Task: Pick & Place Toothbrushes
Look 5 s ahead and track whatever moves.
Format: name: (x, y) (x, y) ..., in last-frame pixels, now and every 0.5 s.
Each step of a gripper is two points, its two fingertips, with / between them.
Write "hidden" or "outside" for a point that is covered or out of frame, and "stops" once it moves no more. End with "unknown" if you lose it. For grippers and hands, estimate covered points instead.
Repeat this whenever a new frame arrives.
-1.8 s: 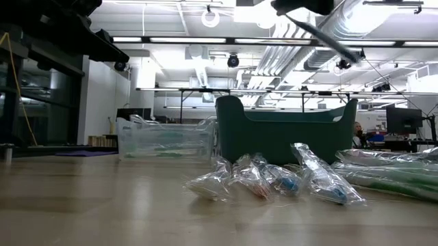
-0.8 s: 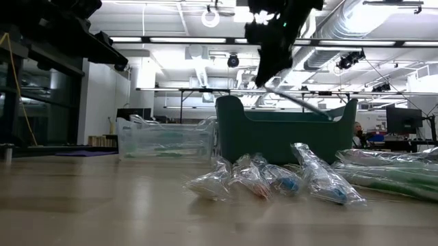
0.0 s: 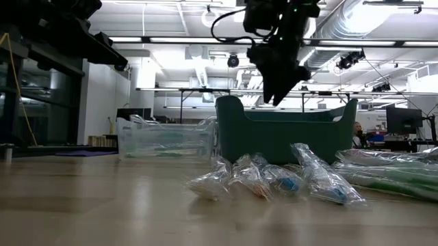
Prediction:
robot's right gripper: (269, 101)/(277, 103) (293, 64)/(302, 70) (347, 84)/(363, 89) (363, 136)/(385, 138) (362, 152)/(384, 154) (359, 147)/(380, 149) (380, 125)/(405, 131) (382, 162)/(408, 165) (417, 178)/outside (437, 153)/outside (307, 27)/(308, 28)

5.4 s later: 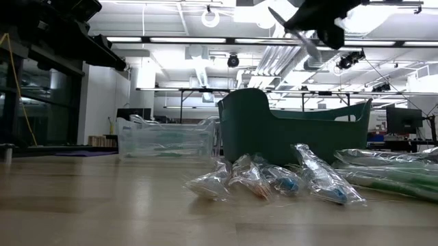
wrapped gray toothbrush: (296, 34) (289, 66) (281, 98) hidden hidden hidden hidden hidden hidden hidden hidden
robot's right gripper: (285, 29)/(285, 30) (276, 52)/(277, 53) (268, 90)/(268, 90) (274, 119)/(273, 118) (274, 118)/(272, 115) (286, 101)/(291, 97) (307, 69)/(318, 74) (344, 61)/(361, 69) (381, 96)/(404, 106) (411, 144)/outside (421, 179)/outside

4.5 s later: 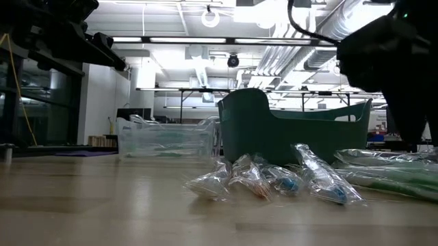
wrapped green toothbrush: (430, 159) (430, 159) (430, 158) (434, 157) (383, 88) (307, 50) (230, 16) (197, 4) (191, 5) (184, 21) (176, 41)
robot's left gripper: (124, 65)/(113, 63) (123, 66)/(113, 64) (122, 67)/(112, 66) (122, 68)/(112, 66) (134, 42)/(126, 36) (147, 27)/(141, 15) (169, 9)/outside (194, 2)/outside outside outside (192, 9)/(192, 8)
robot's right gripper: (411, 141)/outside (419, 179)/outside outside outside (371, 92)/(372, 93) (242, 3)/(242, 4) outside outside outside outside outside

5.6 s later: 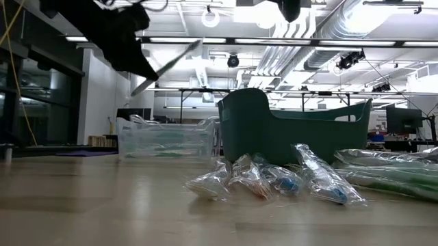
wrapped green toothbrush: (166, 68) (166, 103) (171, 123) (168, 133) stops
wrapped green and white toothbrush: (391, 158) (391, 158) (391, 158) (391, 158) (391, 158) (391, 158) (391, 159) (389, 149) (383, 123) (375, 94) (290, 51)
robot's left gripper: (157, 79)/(157, 79) (155, 112)/(156, 112) (150, 135)/(150, 135) (150, 133)/(153, 132) (165, 92)/(166, 90) (167, 80)/(168, 78) (166, 81)/(167, 78) (166, 81)/(167, 79) (166, 81)/(167, 79) (167, 79)/(167, 76) (182, 55)/(180, 46)
robot's right gripper: outside outside outside outside/(242, 1) (270, 27)/(282, 48) (311, 54)/(333, 72) (353, 135)/(385, 144) (371, 154)/(391, 157) (382, 150)/(383, 150) (344, 74)/(344, 74) (255, 3)/(255, 3)

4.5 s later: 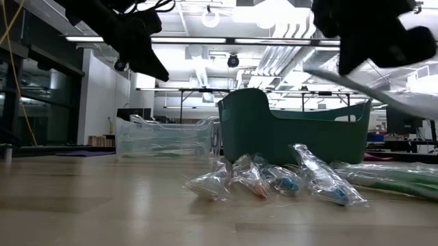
wrapped green and white toothbrush: (375, 94) (290, 51) (219, 17) (204, 17) (202, 16) (206, 18) (203, 14) (197, 26) (175, 65) (159, 91) (158, 94)
robot's left gripper: (167, 79)/(167, 76) (182, 55)/(180, 46) (196, 25)/(192, 9) (203, 15)/outside (205, 11)/outside (207, 16)/outside (209, 13)/(207, 7) (203, 27)/(203, 26) (171, 88)/(171, 87) (155, 101)/(155, 100) (153, 101)/(153, 101)
robot's right gripper: (344, 74)/(344, 74) (255, 3)/(255, 3) outside outside outside outside outside outside outside/(220, 11) stops

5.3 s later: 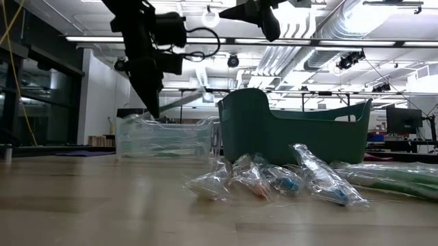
wrapped green and white toothbrush: (164, 108) (164, 122) (165, 128) stops
wrapped purple toothbrush: (387, 169) (387, 169) (387, 169) (387, 169) (387, 169) (387, 169) (387, 169) (390, 167) (395, 142) (354, 48) (311, 42)
robot's left gripper: (156, 116)/(156, 115) (155, 131)/(155, 131) (157, 130)/(155, 130) (166, 94)/(165, 94) (171, 70)/(170, 69) stops
robot's right gripper: outside/(221, 14) (216, 1)/(222, 16) (218, 6)/(223, 22) (240, 34)/(248, 53) (321, 75)/(338, 88) (347, 116)/(368, 122) (344, 153)/(366, 157) (356, 174)/(372, 175) (373, 146)/(375, 146) (310, 49)/(311, 50) (279, 23)/(279, 24)

